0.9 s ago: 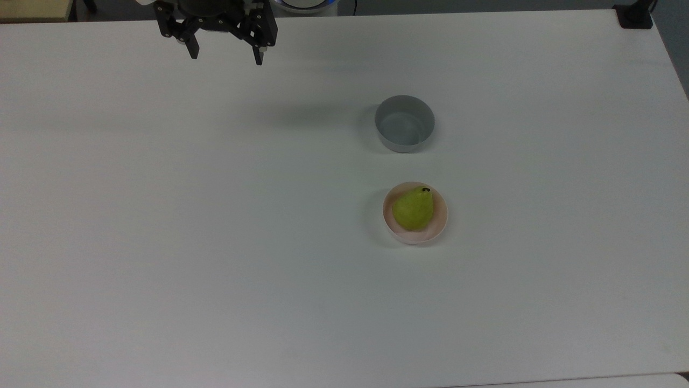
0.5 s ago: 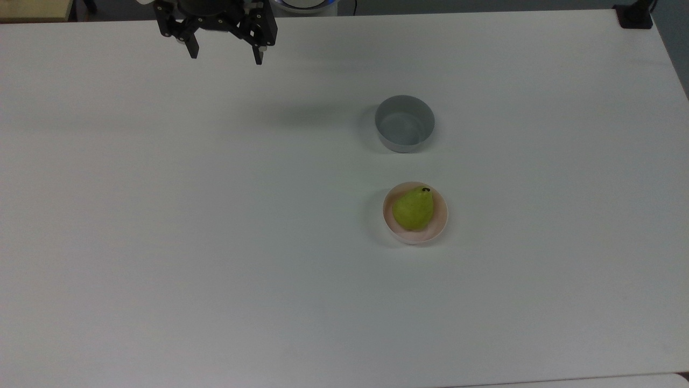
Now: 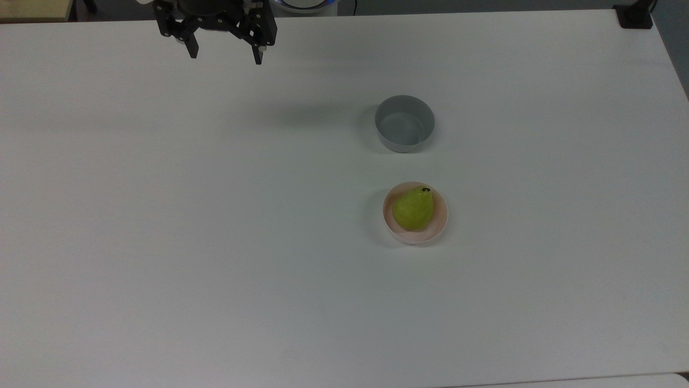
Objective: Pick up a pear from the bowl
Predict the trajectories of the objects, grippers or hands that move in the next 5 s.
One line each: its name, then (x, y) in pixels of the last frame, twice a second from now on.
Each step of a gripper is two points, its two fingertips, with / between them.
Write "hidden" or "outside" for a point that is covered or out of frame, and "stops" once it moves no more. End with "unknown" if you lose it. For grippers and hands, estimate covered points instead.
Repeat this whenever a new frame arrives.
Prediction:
green pear: (413, 209) (413, 209) (413, 209) (413, 209) (413, 209) (413, 209) (412, 209) (411, 209) (419, 206) (384, 163) (274, 140)
gripper: (198, 52)/(256, 58) (243, 66)/(302, 66) (339, 102)/(397, 98) (362, 143)/(416, 141) (392, 178)/(441, 175) (392, 190)/(439, 186) (393, 205)/(433, 201) (395, 206)/(430, 203) (401, 201)/(440, 199) (365, 158)/(408, 157) (252, 133)/(296, 134)

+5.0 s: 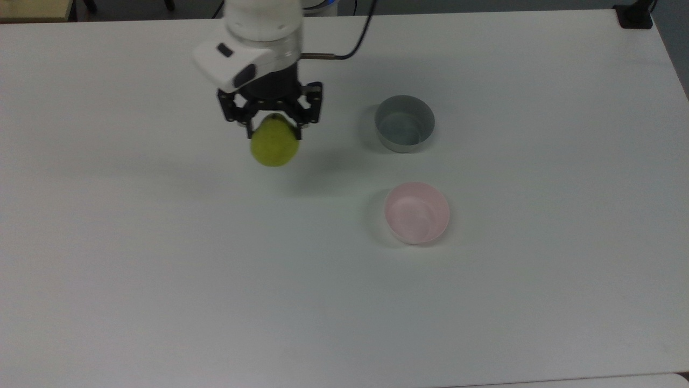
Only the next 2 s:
green pear: (274, 140) (265, 156) (265, 178) (266, 183) (266, 184)
gripper: (254, 133)/(298, 134) (244, 145)/(284, 146) (245, 173)/(282, 173) (239, 177)/(284, 177) (211, 131)/(266, 135)

